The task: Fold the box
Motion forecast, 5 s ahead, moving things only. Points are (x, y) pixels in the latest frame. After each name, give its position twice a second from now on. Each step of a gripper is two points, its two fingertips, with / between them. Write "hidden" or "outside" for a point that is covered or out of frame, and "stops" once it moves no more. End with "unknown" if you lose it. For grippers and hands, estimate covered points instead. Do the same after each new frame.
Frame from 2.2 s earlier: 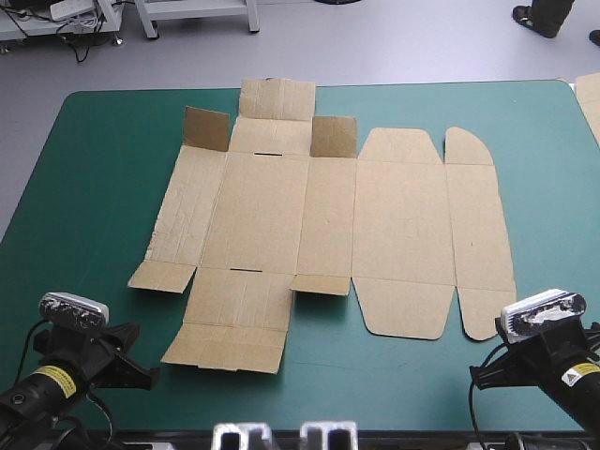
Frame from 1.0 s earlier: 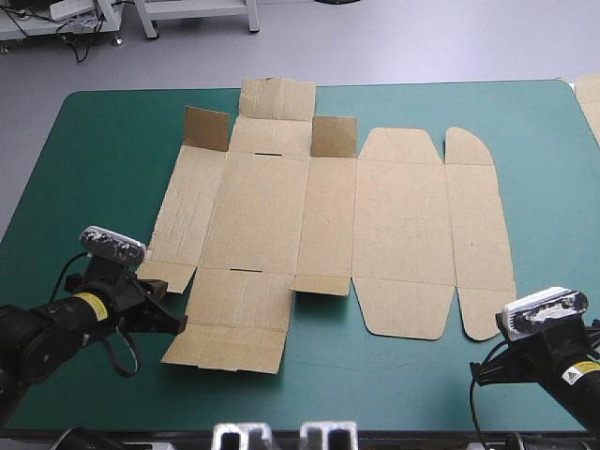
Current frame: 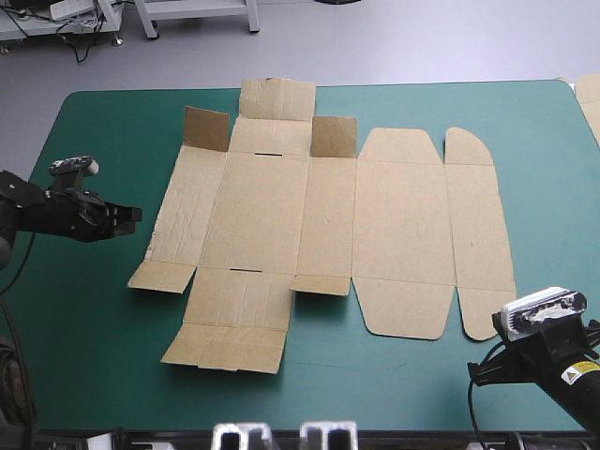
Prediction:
brown cardboard box: (323, 228) (323, 228) (323, 228) (326, 228) (332, 227) (340, 228) (351, 229) (354, 214) (338, 266) (331, 288) (325, 291)
left gripper: (142, 215)/(135, 228) (153, 231)/(144, 243) (163, 233)/(153, 244) (177, 235)/(168, 244) (198, 239)/(193, 244) (211, 225)/(207, 229) (218, 200)/(215, 204) (216, 145)/(212, 149) (247, 156)/(245, 155) (261, 162)/(260, 157) (260, 161)/(261, 156)
right gripper: (493, 319)/(500, 314) (492, 320)/(498, 316) (491, 321)/(498, 316) (491, 321)/(498, 316) (491, 321)/(498, 316) (491, 321)/(498, 316) (491, 320)/(498, 315) (494, 296)/(502, 290) (504, 246)/(511, 240) (510, 182)/(516, 175) (504, 134)/(511, 126)

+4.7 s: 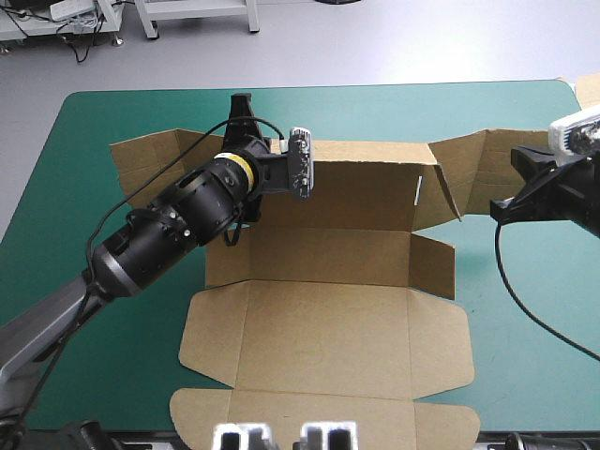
brown cardboard box: (328, 289) (323, 293) (318, 297) (316, 305) (314, 308) (312, 309) (307, 314) (302, 317) (297, 316) stops
left gripper: (262, 161)/(262, 157) (260, 161)/(260, 156) (258, 162)/(259, 156) (258, 183)/(259, 178) (253, 195)/(254, 189) (249, 197)/(250, 191) (252, 198)/(253, 192) (253, 199)/(254, 193) (255, 199)/(256, 193) (257, 200)/(259, 194) (263, 203)/(265, 197)
right gripper: (512, 156)/(517, 148) (499, 120)/(506, 111) (487, 86)/(495, 75) (477, 88)/(490, 75) (470, 106)/(483, 93) (435, 180)/(445, 165) (436, 210)/(446, 195) (440, 227)/(450, 210) (439, 261)/(448, 241) (430, 289)/(438, 262) (422, 295)/(427, 260)

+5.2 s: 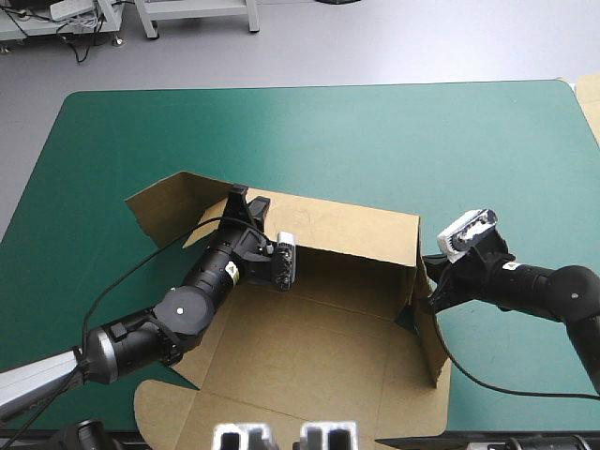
brown cardboard box: (296, 318) (297, 316) (297, 315) (297, 317) (298, 317) (302, 317) (308, 317) (313, 319) (311, 321) (316, 322) (330, 317)
left gripper: (265, 204)/(267, 199) (267, 197)/(269, 192) (266, 196)/(268, 191) (265, 200)/(267, 194) (268, 201)/(269, 195) (272, 202)/(273, 197) (278, 204)/(280, 199) (285, 207)/(287, 202) (288, 214)/(290, 208) (304, 234)/(301, 212) (296, 235)/(268, 210)
right gripper: (419, 297)/(423, 259) (418, 294)/(422, 261) (419, 295)/(424, 268) (411, 317)/(425, 284) (394, 332)/(420, 290) (392, 311)/(425, 274) (393, 299)/(426, 268) (403, 284)/(428, 265) (414, 276)/(428, 266) (419, 261)/(428, 254) (423, 237)/(431, 232)

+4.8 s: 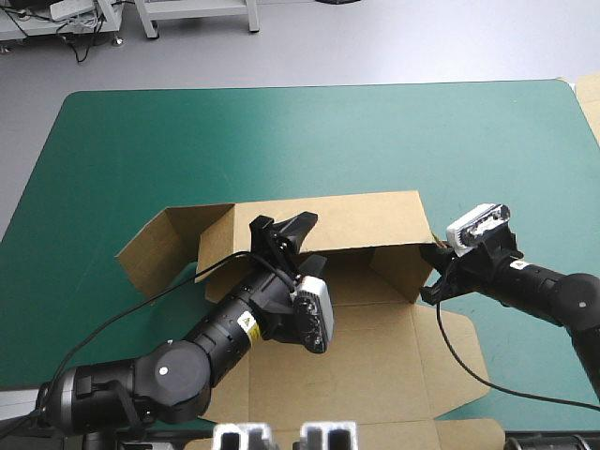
brown cardboard box: (323, 323) (339, 309) (342, 304) (343, 296) (343, 287) (343, 280) (343, 280) (348, 277) (366, 270) (384, 262) (386, 251)
left gripper: (323, 259)/(315, 217) (253, 201)/(195, 200) (172, 199)/(107, 169) (159, 202)/(98, 176) (146, 206)/(89, 184) (137, 208)/(83, 189) (137, 207)/(83, 189) (134, 205)/(81, 188) (122, 203)/(72, 188) (111, 200)/(63, 187) (116, 208)/(85, 203)
right gripper: (420, 248)/(428, 243) (429, 221)/(437, 215) (443, 218)/(451, 212) (431, 199)/(439, 195) (418, 179)/(428, 178) (407, 168)/(418, 168) (400, 179)/(414, 178) (399, 183)/(414, 181) (412, 166)/(425, 164) (425, 150)/(436, 148) (438, 137)/(448, 134)

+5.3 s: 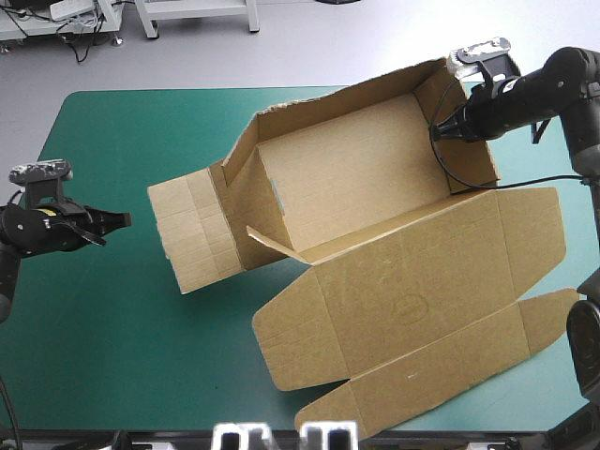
brown cardboard box: (380, 241) (373, 238) (370, 236) (382, 234) (391, 233) (393, 230) (370, 231) (352, 230) (339, 221) (328, 238) (318, 270)
left gripper: (130, 219)/(117, 223) (156, 219)/(149, 224) (183, 217)/(182, 222) (225, 208)/(225, 214) (243, 196)/(243, 203) (247, 181)/(247, 190) (250, 180)/(250, 189) (252, 180)/(244, 187) (255, 169)/(242, 180) (250, 176)/(239, 186) (241, 197)/(231, 202)
right gripper: (447, 129)/(457, 127) (449, 125)/(458, 122) (450, 122)/(460, 119) (450, 123)/(459, 121) (447, 122)/(457, 119) (441, 119)/(451, 116) (414, 120)/(423, 117) (394, 120)/(404, 117) (389, 116)/(398, 113) (387, 139)/(397, 136) (386, 179)/(395, 176)

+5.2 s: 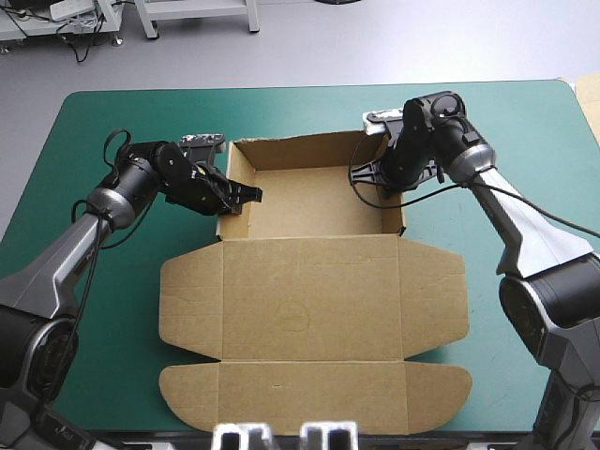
brown cardboard box: (314, 281) (318, 326) (314, 334) (318, 331) (318, 330) (319, 330) (319, 330) (319, 329) (347, 322) (415, 295) (456, 275)
left gripper: (238, 204)/(228, 208) (246, 248)/(237, 249) (244, 260)/(234, 259) (245, 261)/(220, 252) (194, 210)/(162, 201) (150, 189)/(114, 181) (135, 277)/(111, 270) (130, 299)/(112, 295) (126, 312)/(112, 308) (123, 311)/(111, 307) (121, 309)/(109, 306)
right gripper: (385, 192)/(395, 190) (400, 251)/(409, 250) (398, 261)/(409, 260) (377, 262)/(413, 255) (374, 221)/(405, 212) (374, 193)/(401, 182) (380, 218)/(410, 208) (384, 233)/(401, 227) (400, 225)/(410, 221) (469, 192)/(479, 189) (528, 178)/(537, 176)

